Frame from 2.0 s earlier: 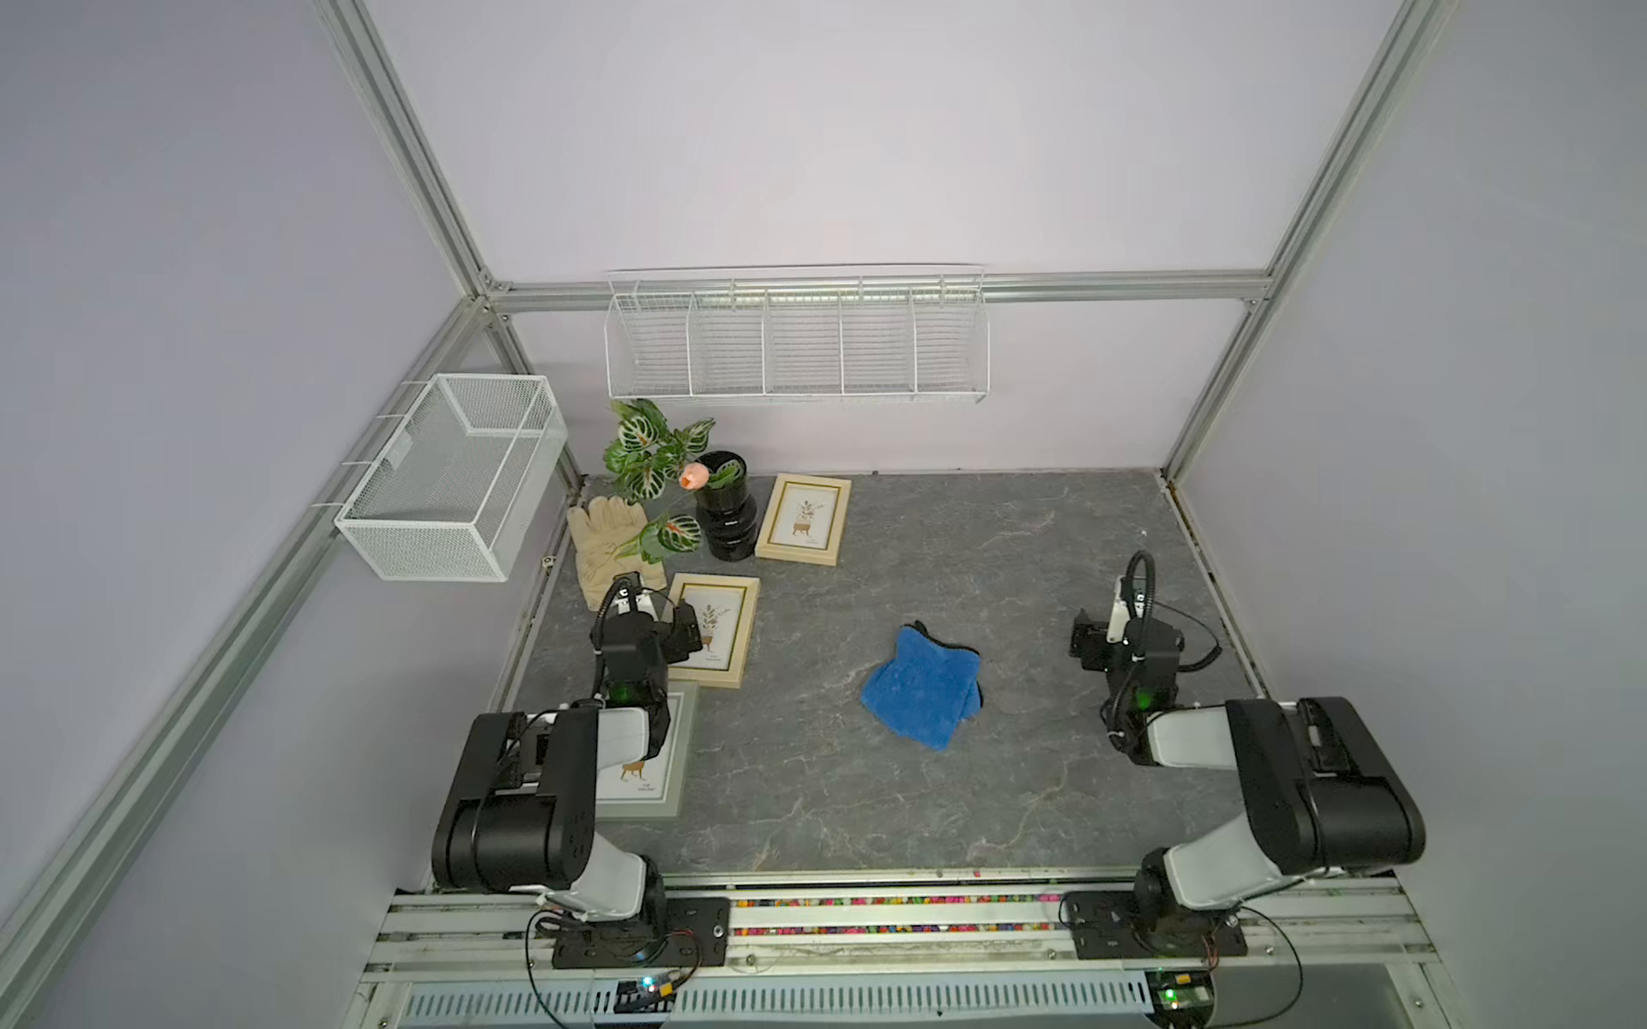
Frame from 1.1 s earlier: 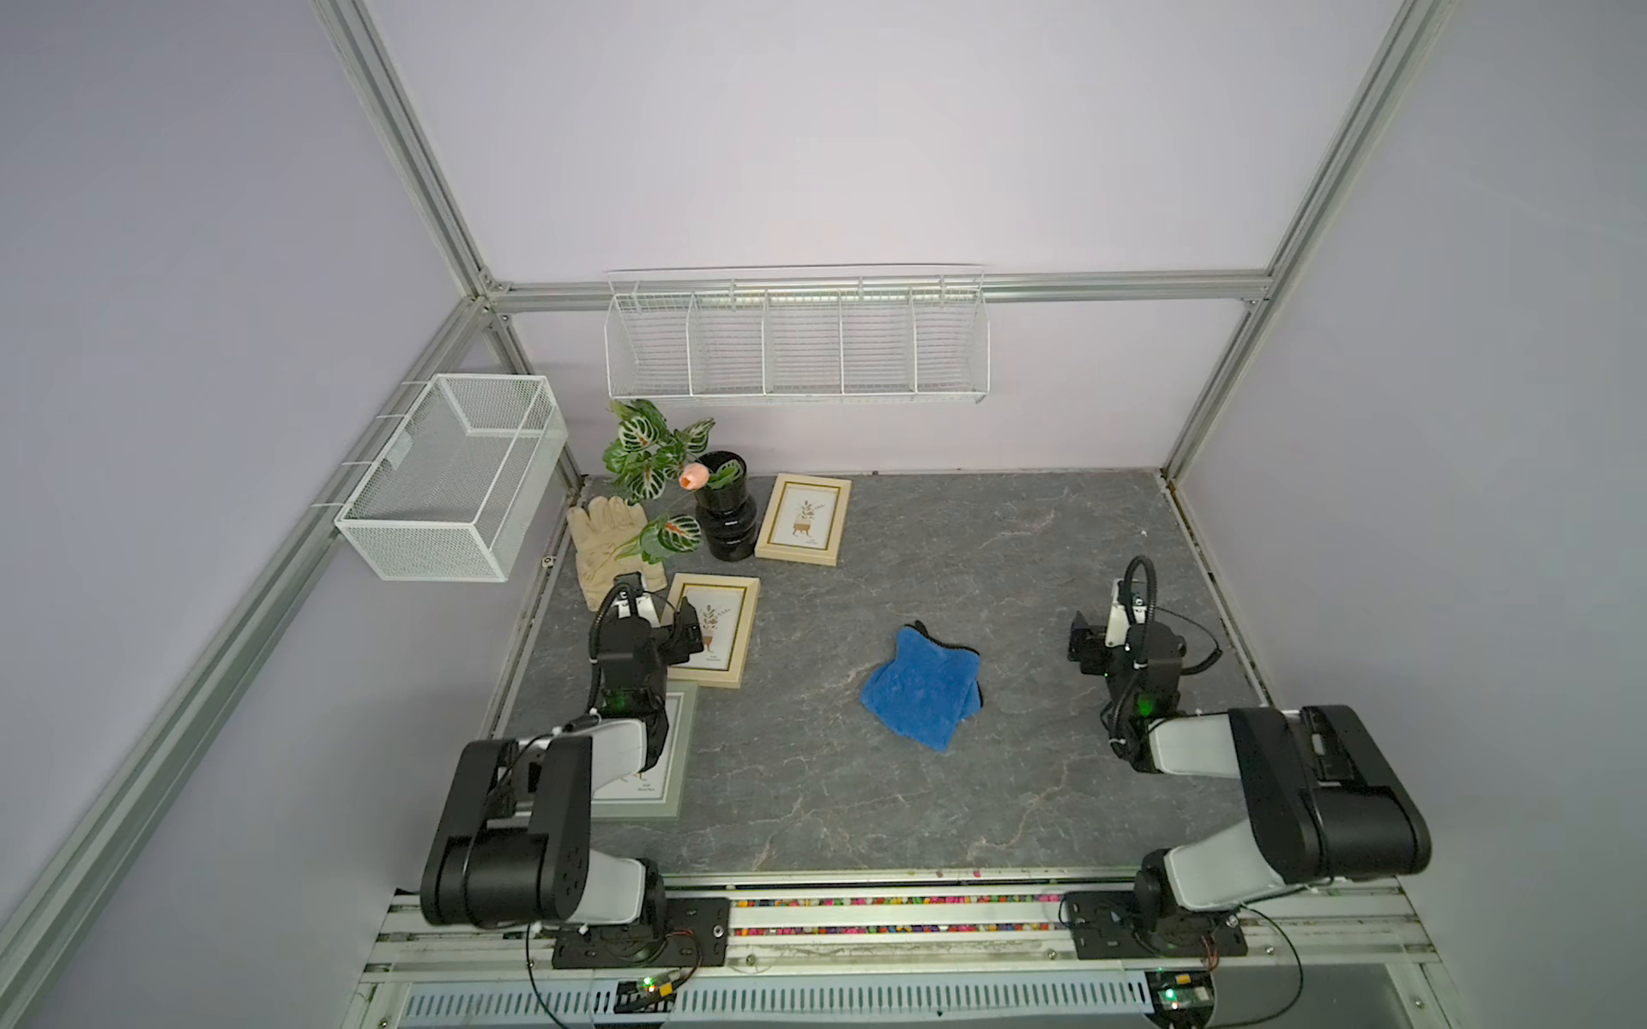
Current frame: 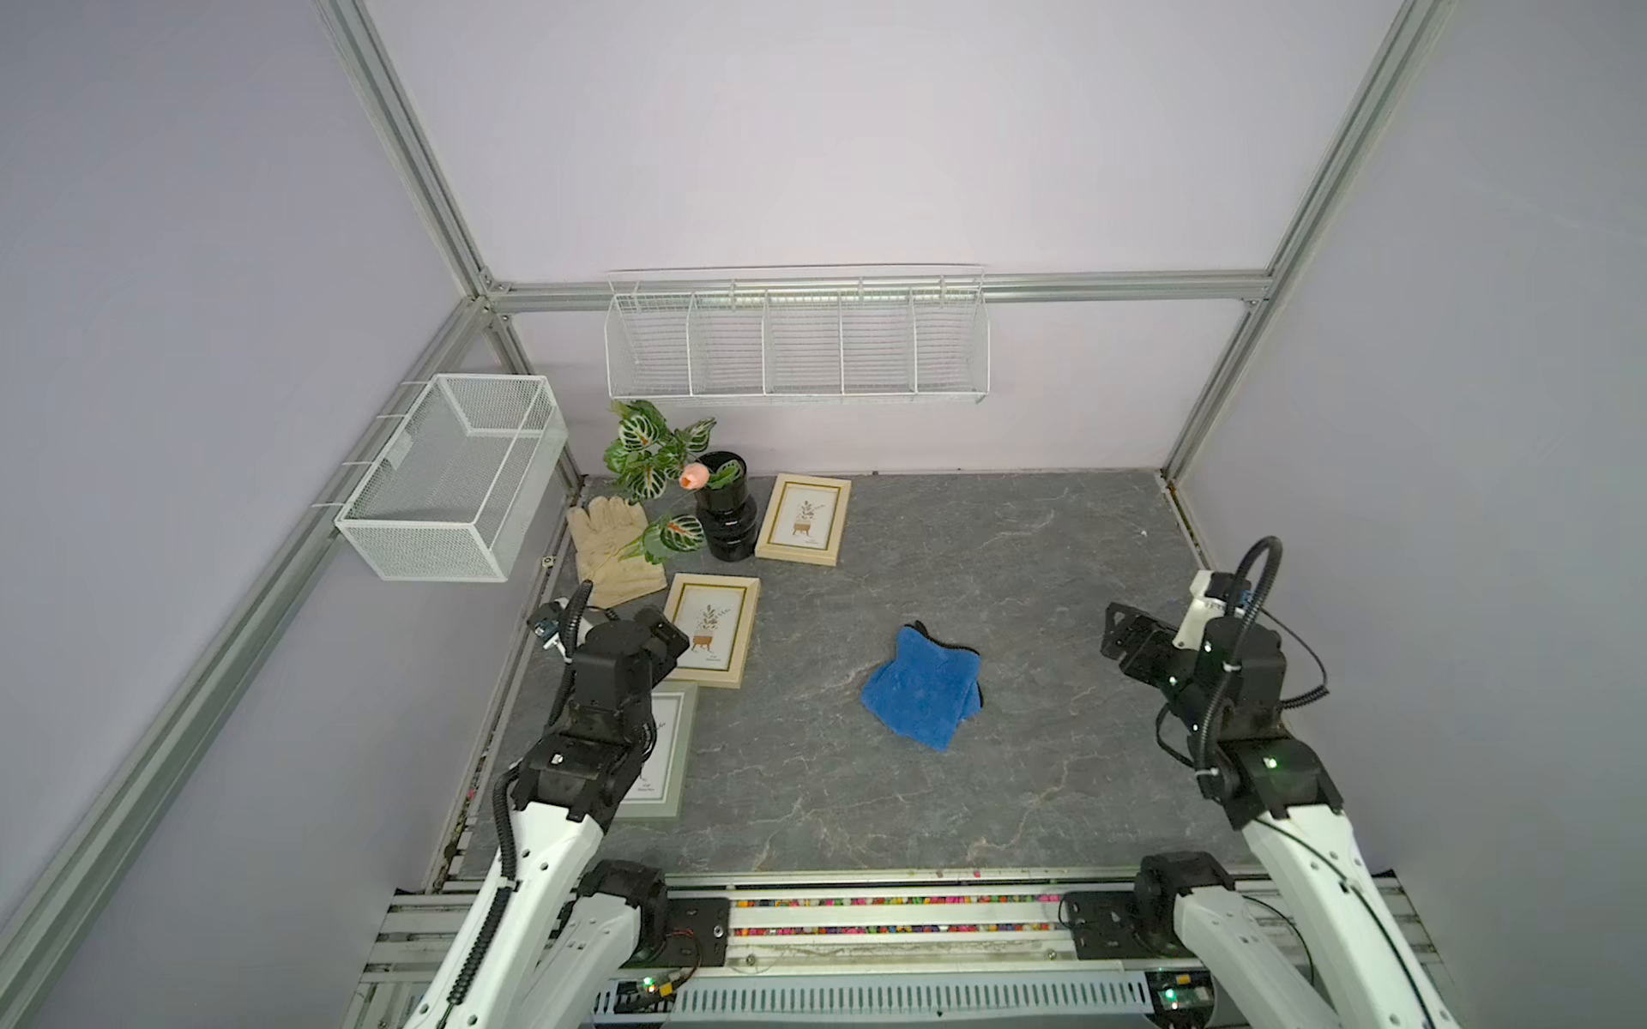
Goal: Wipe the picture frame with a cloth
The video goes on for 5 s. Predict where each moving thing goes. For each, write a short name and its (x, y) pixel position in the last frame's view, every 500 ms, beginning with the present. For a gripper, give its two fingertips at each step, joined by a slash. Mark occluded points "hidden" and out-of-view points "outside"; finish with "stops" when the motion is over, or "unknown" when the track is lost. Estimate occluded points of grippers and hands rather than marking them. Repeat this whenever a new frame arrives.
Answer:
blue cloth: (924, 687) (924, 687) (923, 689) (921, 692) (932, 683) (944, 671) (955, 670) (964, 677) (972, 665) (969, 637) (947, 620)
wooden picture frame: (803, 520) (803, 520) (803, 520) (803, 520) (803, 520) (803, 520) (806, 522) (811, 526) (833, 550) (865, 587) (878, 603)
robot's left gripper: (601, 659)/(653, 608) (695, 647)/(755, 619) (715, 649)/(775, 626) (716, 654)/(777, 632) (734, 642)/(792, 623) (803, 561)/(850, 553) (827, 538)/(870, 536) (832, 546)/(868, 545) (874, 587)/(908, 586) (886, 608)/(930, 607) (807, 615)/(849, 610)
robot's right gripper: (1110, 605)/(1164, 629) (1010, 615)/(1062, 623) (914, 702)/(970, 691) (891, 713)/(948, 701) (921, 706)/(933, 704) (946, 686)/(954, 685) (953, 695)/(961, 695) (959, 705)/(967, 705) (981, 690)/(990, 690) (981, 658)/(989, 658) (939, 635)/(946, 635)

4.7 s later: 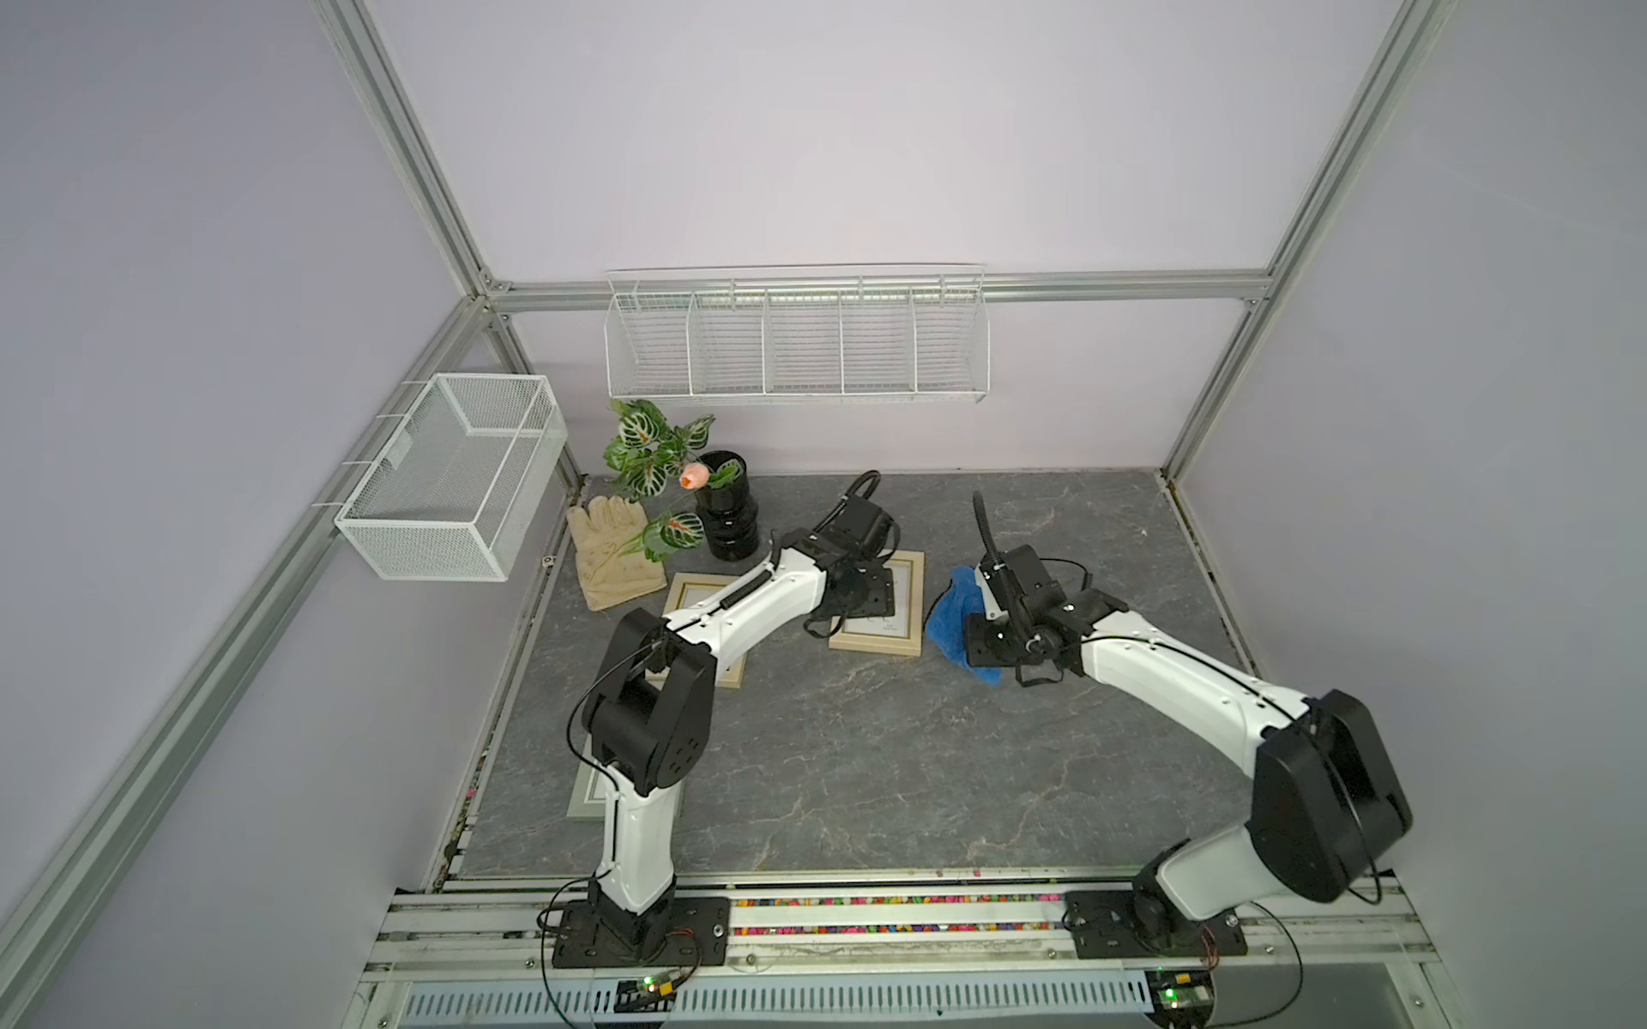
blue cloth: (968, 625) (933, 617) (910, 619) (926, 655) (926, 648) (926, 642) (934, 632) (943, 622) (933, 591) (912, 585) (896, 581)
wooden picture frame: (878, 602) (879, 603) (884, 611) (901, 635) stops
robot's left gripper: (839, 606)/(885, 602) (817, 616)/(853, 611) (837, 635)/(860, 633) (854, 660)/(872, 659) stops
robot's right gripper: (966, 644)/(974, 644) (917, 620)/(925, 620) (907, 641)/(914, 640) (932, 670)/(939, 668) (923, 642)/(930, 641) (929, 645)/(937, 644) (941, 614)/(948, 613) (942, 649)/(949, 648) (919, 598)/(926, 598) stops

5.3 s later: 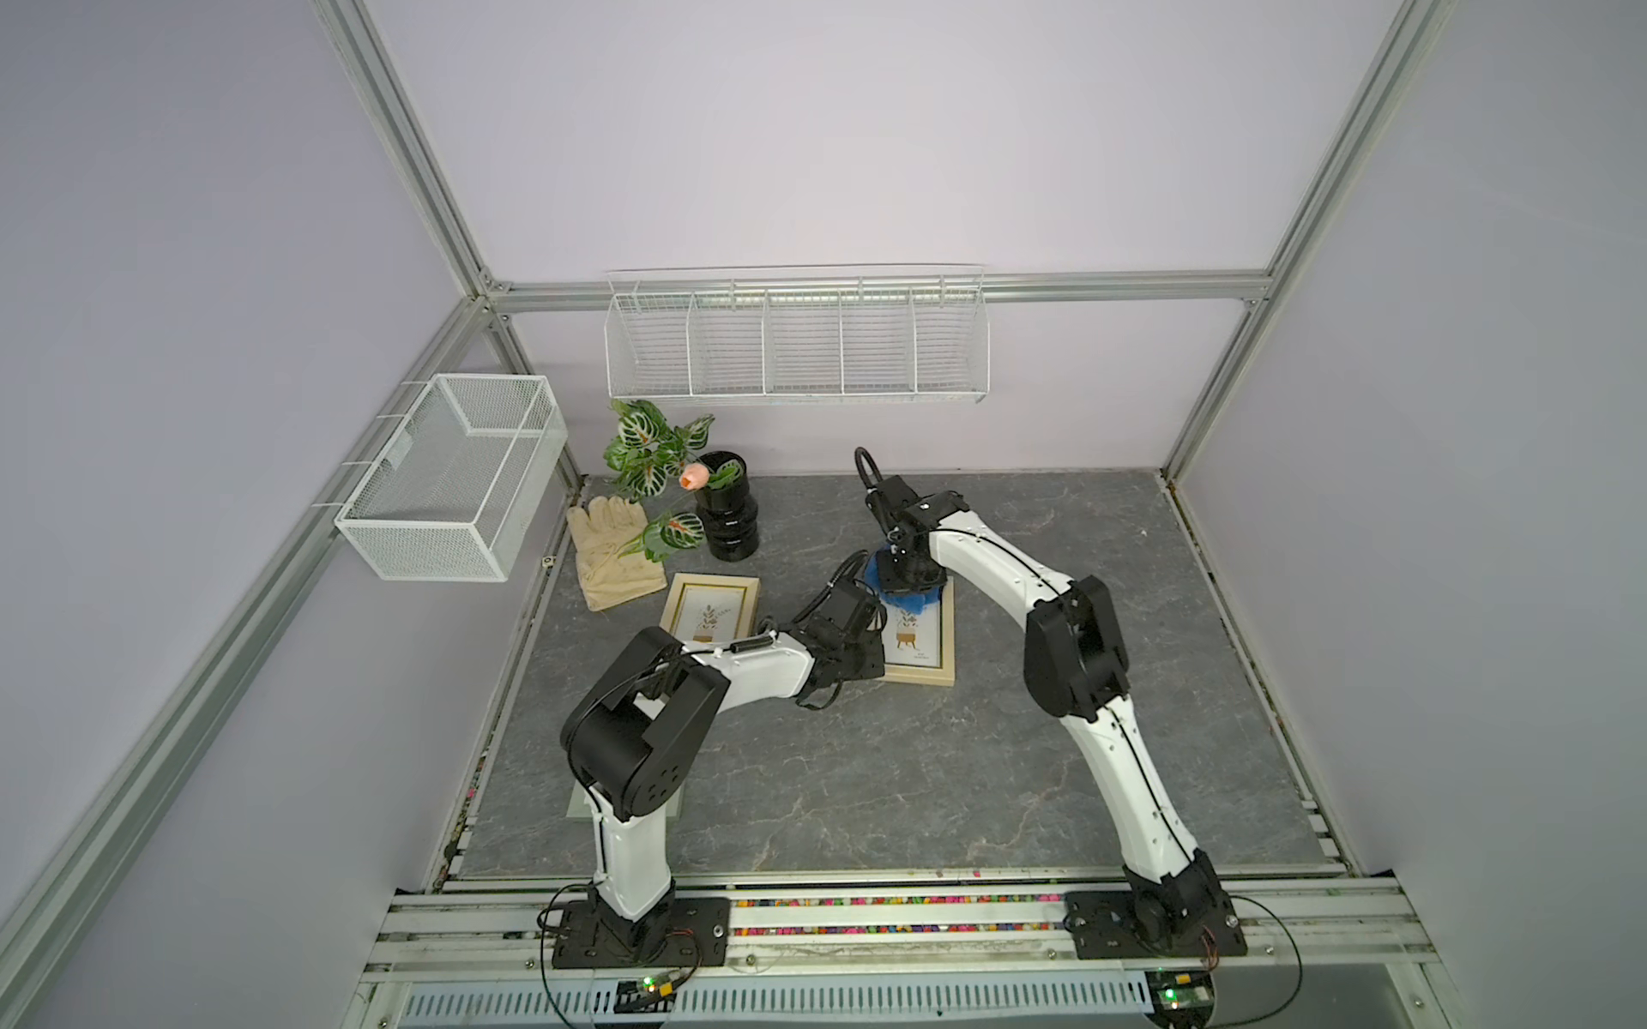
blue cloth: (901, 581) (926, 579) (908, 581) (950, 628) (942, 605) (942, 646) (932, 638) (916, 635) (936, 633) (942, 618) (943, 604)
robot's right gripper: (897, 584)/(904, 584) (921, 586)/(928, 586) (908, 587)/(915, 586) (947, 642)/(954, 641) (939, 615)/(946, 614) (937, 661)/(945, 660) (931, 655)/(939, 655) (908, 654)/(915, 654) (911, 655)/(918, 655) (943, 630)/(950, 630) (949, 640)/(956, 640)

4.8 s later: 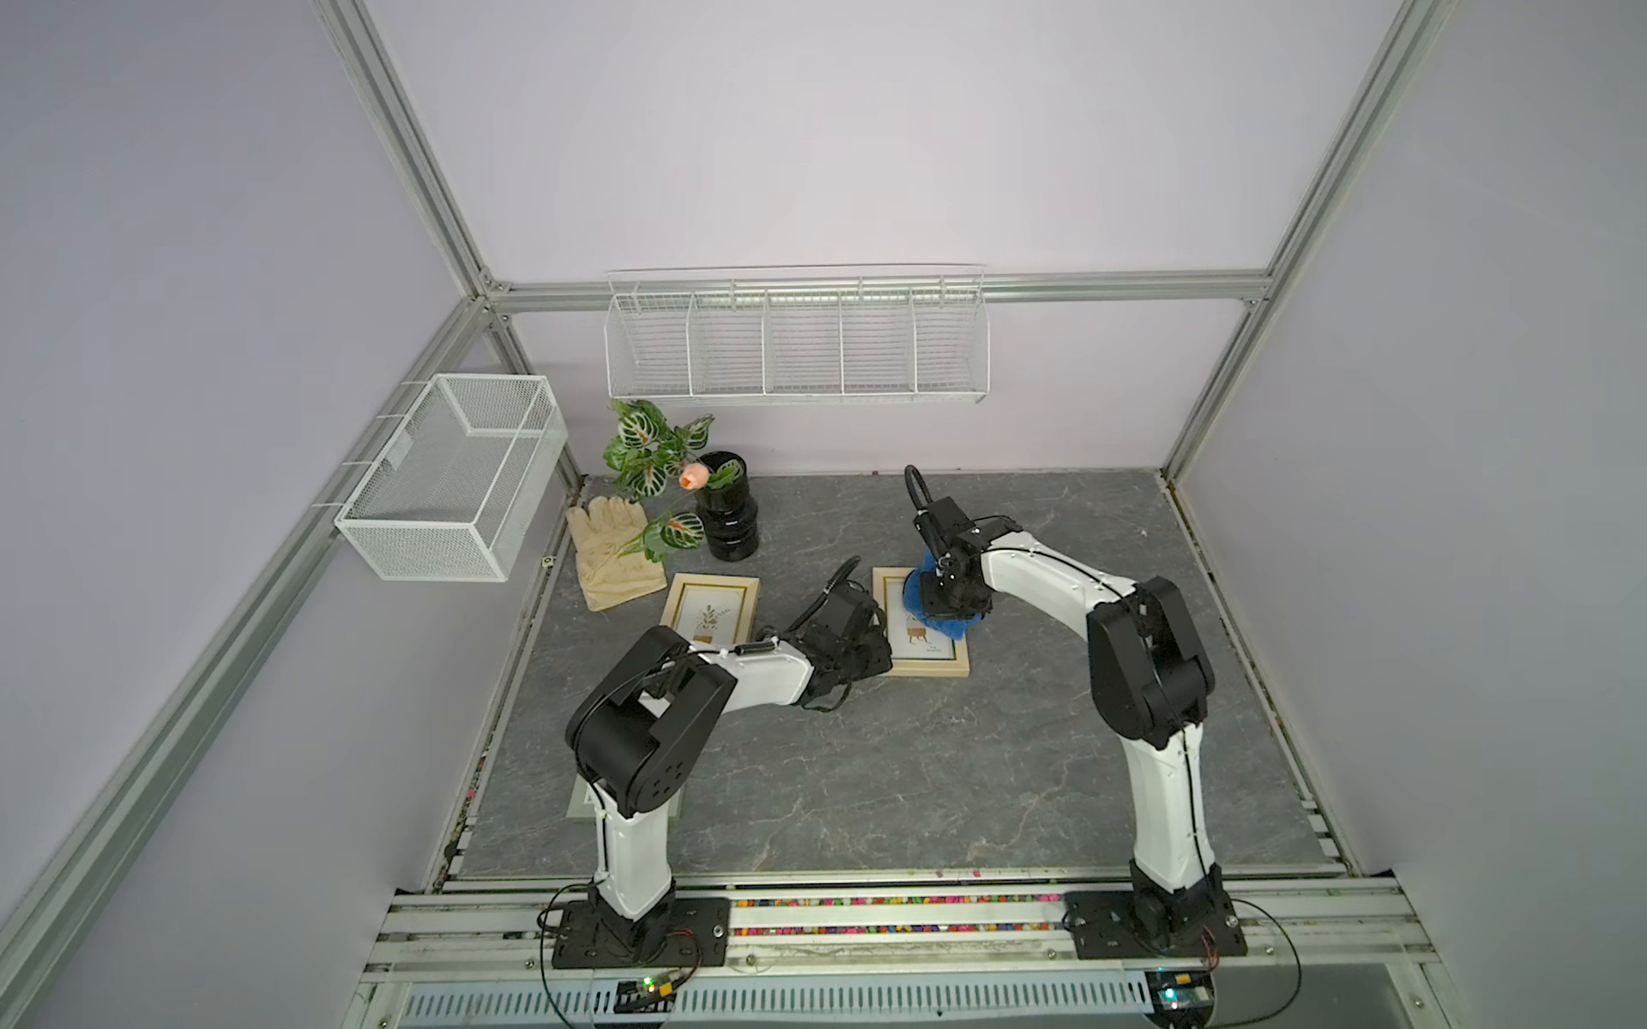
blue cloth: (942, 597) (944, 615) (941, 600) (938, 586) (934, 571) (906, 567) (927, 569) (941, 577) (947, 586) (956, 619) (952, 644)
robot's right gripper: (939, 610)/(946, 610) (942, 625)/(949, 625) (946, 629)/(954, 628) (911, 580)/(918, 579) (928, 579)/(935, 578) (915, 581)/(922, 580) (895, 569)/(902, 567) (958, 594)/(965, 593) (960, 632)/(968, 631) (958, 629)/(966, 628) (937, 658)/(944, 658)

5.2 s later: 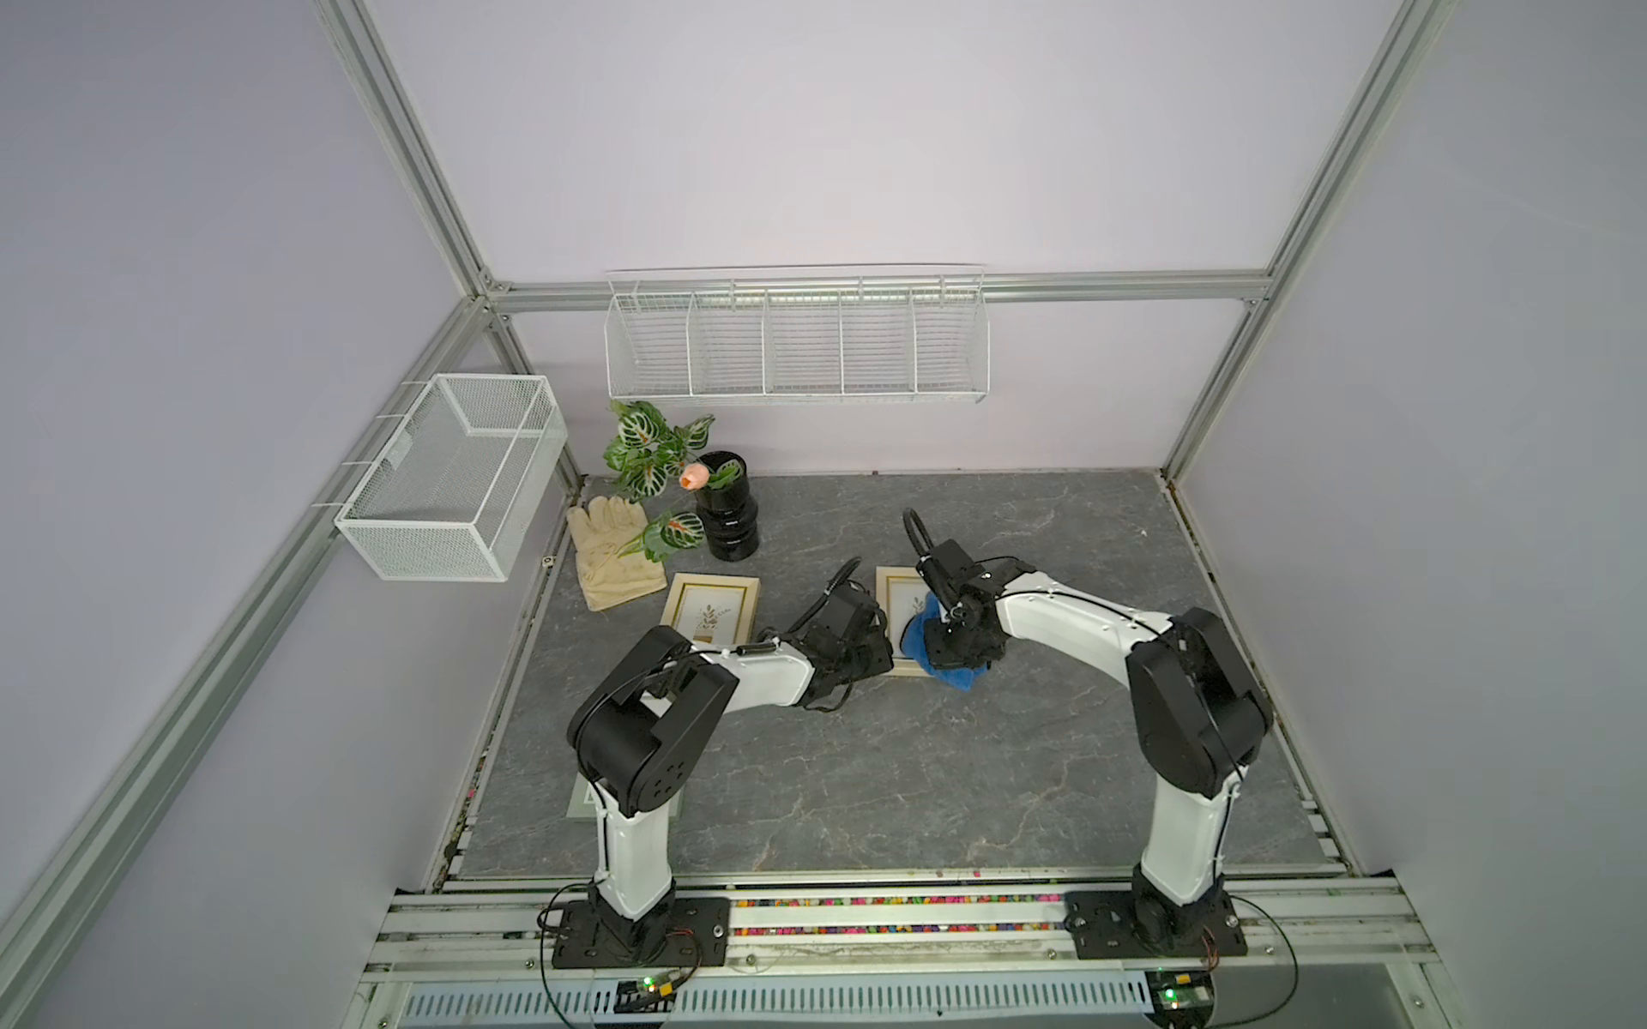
blue cloth: (944, 643) (924, 635) (945, 631) (936, 613) (932, 612) (919, 584) (935, 595) (927, 592) (926, 623) (924, 602) (945, 590)
robot's right gripper: (943, 658)/(951, 658) (914, 655)/(922, 655) (926, 656)/(934, 655) (932, 610)/(939, 610) (937, 630)/(944, 629) (906, 588)/(913, 588) (934, 605)/(941, 604) (921, 610)/(928, 610) (923, 643)/(930, 642) (926, 600)/(933, 599) (944, 595)/(950, 594)

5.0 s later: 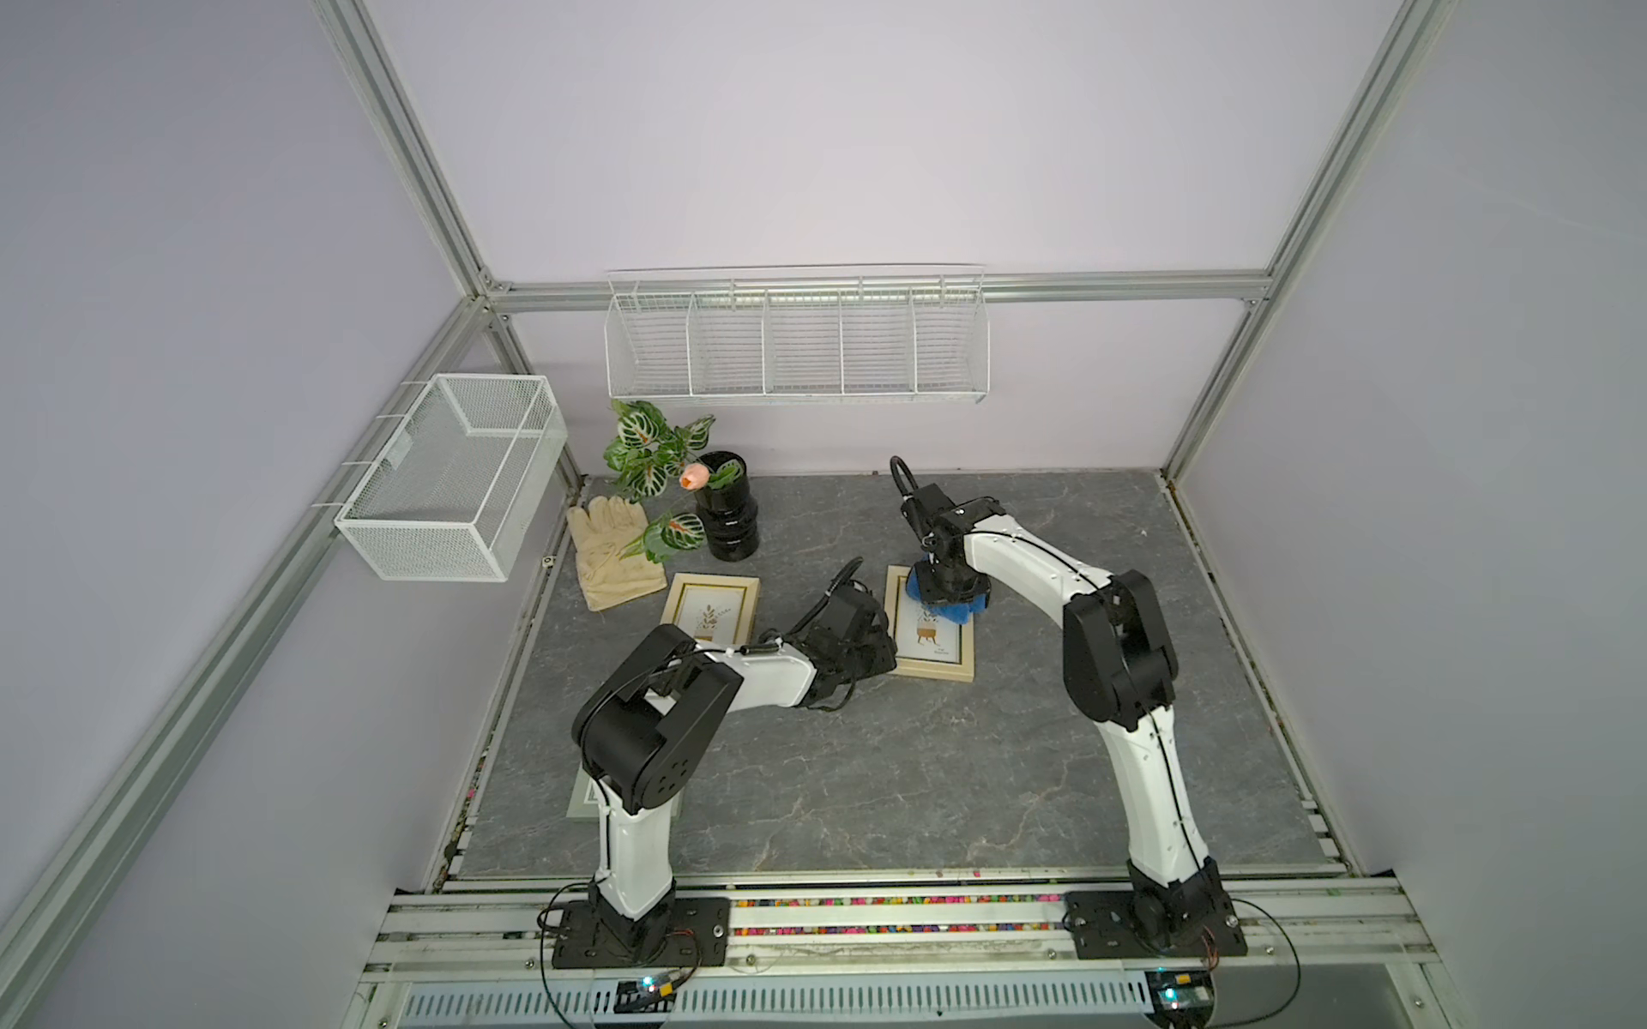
blue cloth: (947, 589) (950, 589) (926, 602) (935, 599) (937, 597) (939, 593) (939, 613) (951, 620) (933, 625) (935, 591) (943, 581)
robot's right gripper: (942, 594)/(949, 593) (947, 594)/(954, 593) (921, 611)/(928, 609) (928, 645)/(935, 643) (929, 612)/(936, 611) (925, 595)/(932, 594) (940, 633)/(947, 632) (949, 631)/(956, 630) (925, 645)/(932, 644) (941, 600)/(948, 600) (933, 587)/(940, 587)

